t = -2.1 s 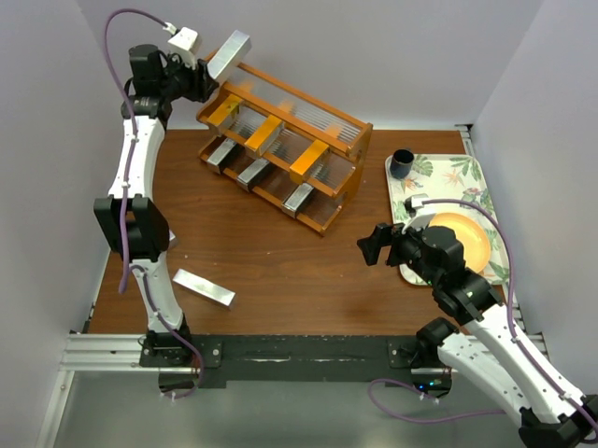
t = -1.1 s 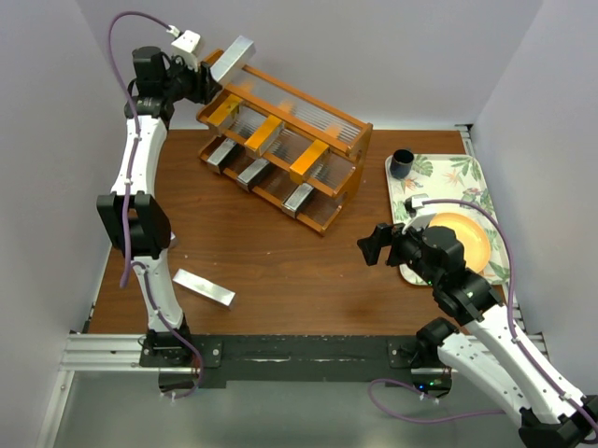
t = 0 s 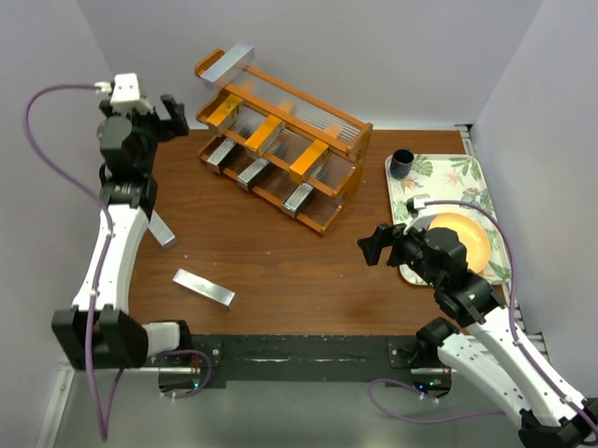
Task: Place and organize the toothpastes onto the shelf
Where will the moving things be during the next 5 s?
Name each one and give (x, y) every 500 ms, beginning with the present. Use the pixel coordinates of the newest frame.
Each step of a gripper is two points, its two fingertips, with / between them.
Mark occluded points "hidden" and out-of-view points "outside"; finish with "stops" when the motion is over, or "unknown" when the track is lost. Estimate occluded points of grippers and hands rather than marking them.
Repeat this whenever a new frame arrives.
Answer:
silver toothpaste box: (157, 224) (157, 224) hidden (157, 224) hidden (128, 164) (168, 122) (235, 86) (265, 72) stops
left gripper: (167, 96)/(182, 109) (164, 189)/(186, 215) (176, 214)/(193, 233) (168, 226)/(184, 237) (166, 228)/(180, 237) (148, 190)/(166, 208) (160, 138)/(178, 155) (211, 94)/(227, 118) (240, 75)/(253, 103) (246, 75)/(257, 103) (249, 74)/(259, 102)

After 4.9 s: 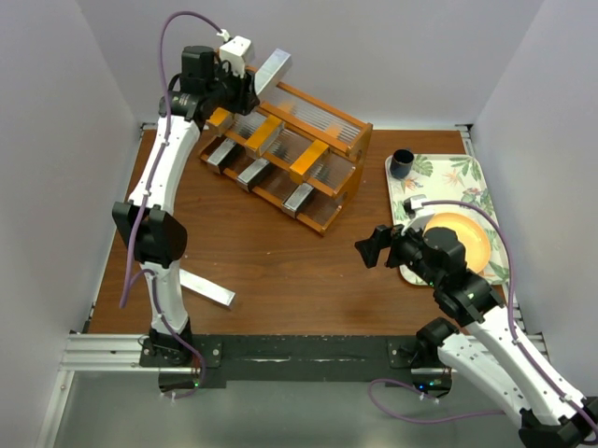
left gripper: (249, 75)/(259, 103) (252, 73)/(262, 100) (252, 73)/(262, 100) (252, 71)/(262, 97) (252, 75)/(262, 102) (254, 75)/(264, 103) (231, 89)/(246, 113) (189, 167)/(208, 191) (191, 234)/(213, 260) (197, 250)/(216, 267) (218, 239)/(235, 256)

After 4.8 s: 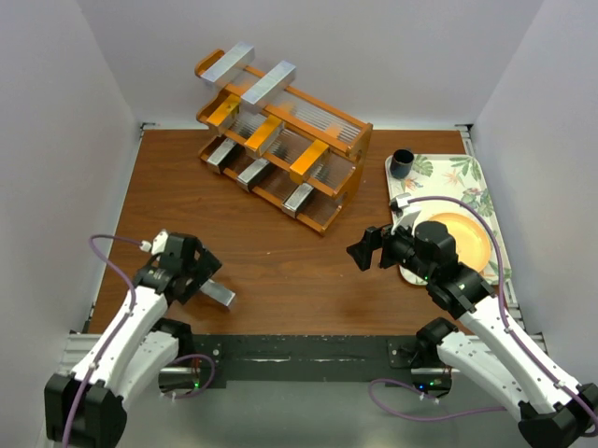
silver toothpaste box: (206, 286) (216, 272) (219, 270) (219, 270) (228, 268) (245, 263) (259, 258) (262, 256) (261, 255) hidden (269, 161)
left gripper: (202, 248)/(221, 265) (254, 217)/(266, 236) (248, 229)/(257, 249) (239, 244)/(247, 264) (250, 246)/(259, 264) (269, 245)/(277, 264) (278, 247)/(285, 265) (267, 260)/(280, 271) (254, 274)/(273, 278) (248, 258)/(268, 263) (246, 177)/(265, 188)

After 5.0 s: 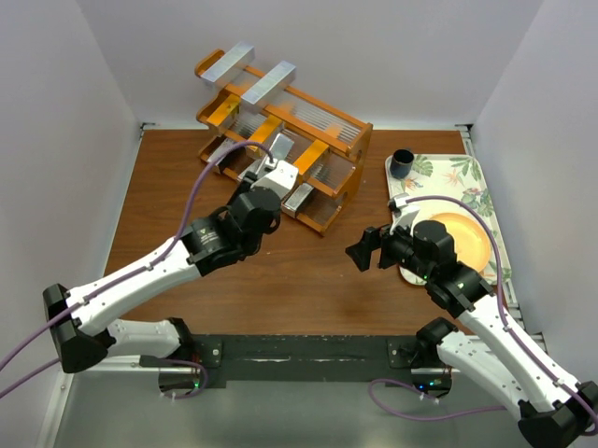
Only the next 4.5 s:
silver toothpaste box: (268, 162) (290, 132) (312, 101) (310, 108) stops
left gripper: (246, 178)/(264, 189) (262, 146)/(282, 157) (278, 115)/(299, 125) (280, 116)/(300, 129) (280, 113)/(301, 131) (281, 108)/(302, 134) (283, 107)/(304, 136) (233, 104)/(294, 135) (165, 170)/(235, 180) (149, 228)/(187, 223)
right gripper: (347, 250)/(362, 271) (347, 250)/(362, 271) (347, 250)/(363, 271) (347, 250)/(363, 271) (347, 250)/(363, 272) (347, 250)/(363, 272) (347, 250)/(363, 272) (354, 248)/(367, 270) (378, 238)/(385, 262) (414, 232)/(412, 260)

